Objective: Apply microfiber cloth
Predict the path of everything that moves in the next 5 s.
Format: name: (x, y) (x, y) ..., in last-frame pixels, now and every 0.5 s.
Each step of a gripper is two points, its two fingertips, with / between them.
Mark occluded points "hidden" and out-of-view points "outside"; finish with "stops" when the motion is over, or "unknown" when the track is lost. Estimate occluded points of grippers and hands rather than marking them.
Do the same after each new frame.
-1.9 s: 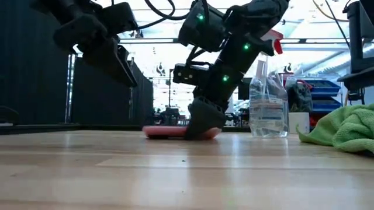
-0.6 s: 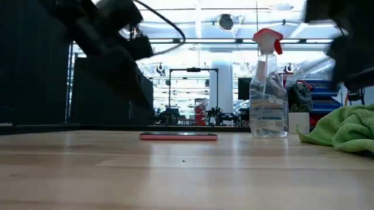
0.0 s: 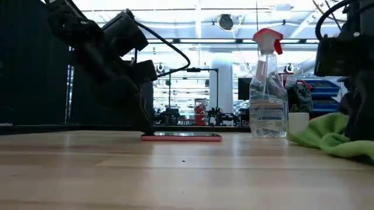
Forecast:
pink smartphone: (181, 137) (178, 138) (183, 139) hidden hidden (193, 139) (194, 139) (196, 140) (238, 141) (209, 141) (200, 141)
green microfiber cloth: (342, 138) (257, 118) (212, 128) (225, 130) (220, 118) (224, 104) (223, 121) (226, 128) (273, 129) (242, 125) (245, 111)
left gripper: (148, 134)/(153, 133) (148, 136)/(154, 134) (147, 136)/(153, 134) (145, 139)/(151, 137) (146, 122)/(153, 119) (155, 115)/(161, 113) (164, 134)/(169, 132) (164, 137)/(170, 135) (159, 142)/(166, 138) (166, 124)/(171, 122) (169, 136)/(175, 134)
right gripper: (347, 143)/(353, 140) (205, 92)/(209, 91) (168, 122)/(172, 121) (185, 129)/(189, 128) (184, 101)/(188, 100) (195, 70)/(199, 69) (186, 107)/(191, 106) (191, 124)/(195, 123) (228, 128)/(233, 127) (195, 117)/(200, 116) (205, 91)/(209, 89)

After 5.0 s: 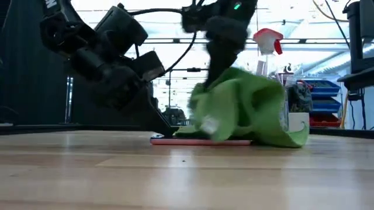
pink smartphone: (200, 141) (200, 141) (180, 140) (181, 140) (182, 140) (183, 140) (184, 140) (185, 140) (186, 140) (191, 140) (198, 141)
green microfiber cloth: (245, 111) (265, 126) (243, 126) (240, 125) (213, 123) (224, 124) (230, 125) (228, 127) (231, 126) (220, 124) (266, 128)
right gripper: (205, 91)/(209, 89) (219, 124)/(223, 122) (188, 129)/(193, 127) (186, 131)/(191, 129) (164, 115)/(168, 114) (179, 116)/(184, 114) (185, 120)/(190, 118) (188, 122)/(193, 121) (202, 118)/(206, 116) (194, 115)/(198, 114) (238, 130)/(243, 128)

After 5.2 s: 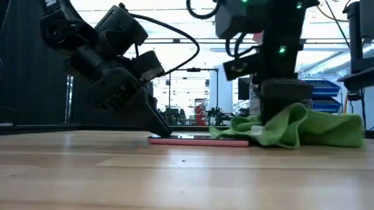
pink smartphone: (198, 141) (200, 142) (203, 140) (202, 140) (203, 140) (201, 141) (202, 141) (210, 141) (221, 142) stops
green microfiber cloth: (292, 128) (205, 126) (290, 134) (289, 113) (283, 132) (272, 131) (272, 131) (267, 125) (264, 111) (279, 119) (295, 127)
left gripper: (166, 137)/(172, 134) (166, 137)/(172, 134) (166, 137)/(172, 134) (170, 109)/(175, 105) (161, 139)/(167, 136) (166, 131)/(172, 128) (168, 127)/(174, 124) (176, 131)/(182, 127) (186, 100)/(192, 97) (189, 112)/(195, 109) (192, 125)/(198, 122)
right gripper: (262, 130)/(266, 128) (178, 110)/(183, 108) (274, 131)/(279, 130) (262, 90)/(267, 88) (259, 133)/(264, 131) (240, 131)/(245, 129) (238, 130)/(243, 129) (231, 118)/(236, 116) (232, 83)/(237, 82) (252, 101)/(257, 100) (272, 120)/(277, 118)

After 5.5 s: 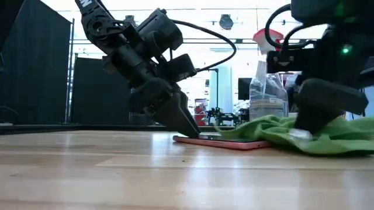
pink smartphone: (221, 142) (218, 142) (224, 143) (224, 143) (221, 143) (219, 142) (206, 141) (193, 140) (188, 139) stops
green microfiber cloth: (310, 135) (290, 132) (305, 137) (311, 139) (313, 139) (316, 140) (320, 131) (325, 122) (332, 120) (332, 125) (331, 128)
left gripper: (195, 138)/(200, 134) (196, 138)/(201, 135) (197, 138)/(202, 134) (193, 132)/(199, 129) (189, 125)/(194, 123) (185, 118)/(190, 116) (181, 117)/(186, 116) (177, 117)/(182, 115) (176, 117)/(181, 115) (176, 117)/(181, 115) (173, 103)/(178, 101)
right gripper: (292, 138)/(297, 136) (237, 131)/(242, 130) (275, 137)/(280, 135) (287, 139)/(292, 137) (286, 139)/(291, 137) (285, 139)/(290, 137) (305, 118)/(310, 116) (325, 97)/(330, 95) (362, 87)/(367, 85) (367, 92)/(371, 89) (331, 76)/(335, 74)

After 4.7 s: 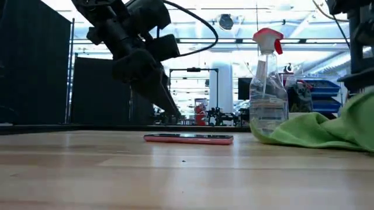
left gripper: (176, 117)/(181, 115) (172, 94)/(176, 92) (170, 80)/(170, 78) (171, 79)/(160, 76) (172, 71)/(144, 72) (171, 57)/(142, 63) (166, 58)/(138, 68) (144, 51)/(119, 63) (113, 49)/(94, 65) (96, 46)/(78, 68) (93, 48)/(74, 70)
right gripper: (369, 93)/(373, 91) (306, 64)/(310, 62) (269, 39)/(279, 47) (273, 26)/(294, 54) (283, 33)/(302, 61) (294, 32)/(309, 64) (293, 51)/(313, 73) stops

